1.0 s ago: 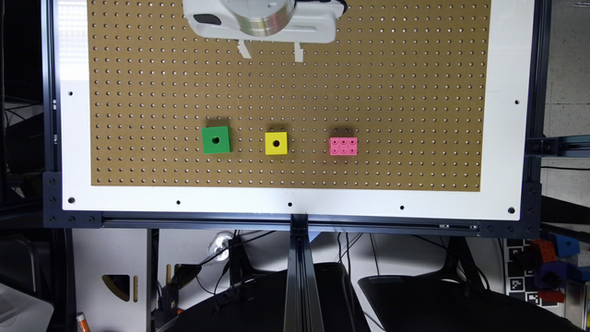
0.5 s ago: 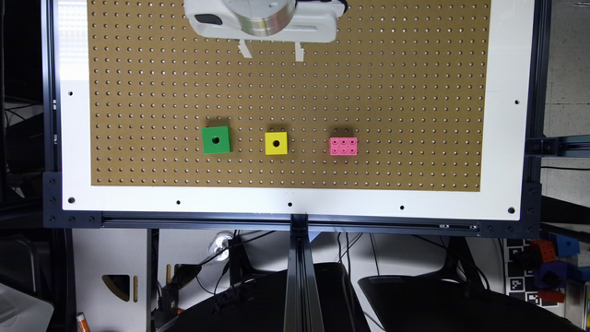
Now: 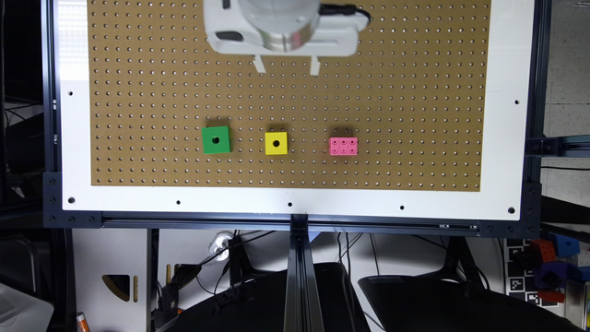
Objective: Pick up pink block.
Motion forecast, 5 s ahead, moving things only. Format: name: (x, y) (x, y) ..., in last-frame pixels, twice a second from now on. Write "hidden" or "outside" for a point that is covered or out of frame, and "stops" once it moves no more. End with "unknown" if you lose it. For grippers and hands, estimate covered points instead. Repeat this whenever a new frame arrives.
gripper: (288, 67) (309, 101) (338, 121) (353, 136) (351, 136) (348, 140) (345, 141) stops

